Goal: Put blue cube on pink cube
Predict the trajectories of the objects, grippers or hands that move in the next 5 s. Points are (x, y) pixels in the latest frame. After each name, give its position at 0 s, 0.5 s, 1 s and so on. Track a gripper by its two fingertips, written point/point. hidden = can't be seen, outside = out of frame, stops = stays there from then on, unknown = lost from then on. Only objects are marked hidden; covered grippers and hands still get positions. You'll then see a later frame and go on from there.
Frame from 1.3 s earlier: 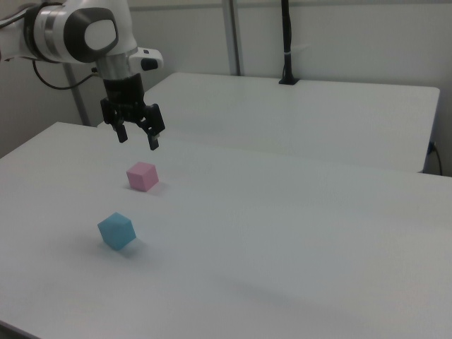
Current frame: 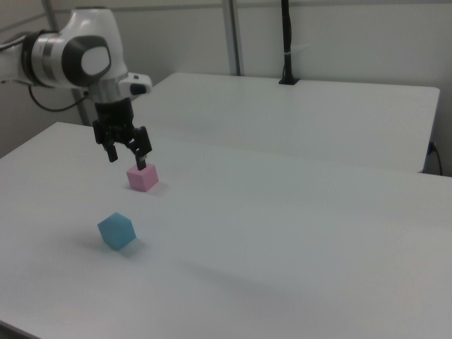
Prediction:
blue cube: (117, 231) (115, 231) (114, 231) (114, 232) (114, 232) (114, 226) (114, 220) (123, 186) (132, 149) (133, 158) (134, 159)
black robot gripper: (113, 160)/(142, 168) (106, 192)/(130, 196) (99, 222)/(119, 224) (96, 218)/(119, 222) (94, 214)/(120, 220) (97, 211)/(121, 221) (101, 209)/(123, 222) (109, 176)/(131, 189) (118, 141)/(140, 152) (121, 148)/(141, 160) (117, 142)/(139, 153)

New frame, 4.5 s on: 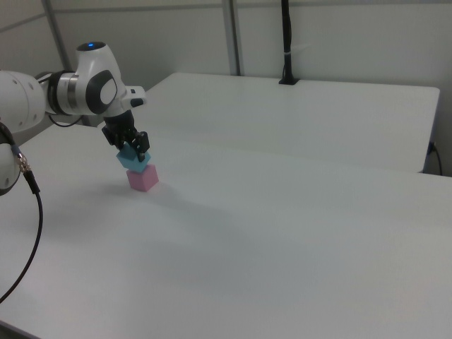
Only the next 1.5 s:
black robot gripper: (121, 148)/(141, 160) (117, 142)/(139, 152) (113, 135)/(137, 145) (109, 129)/(135, 137)

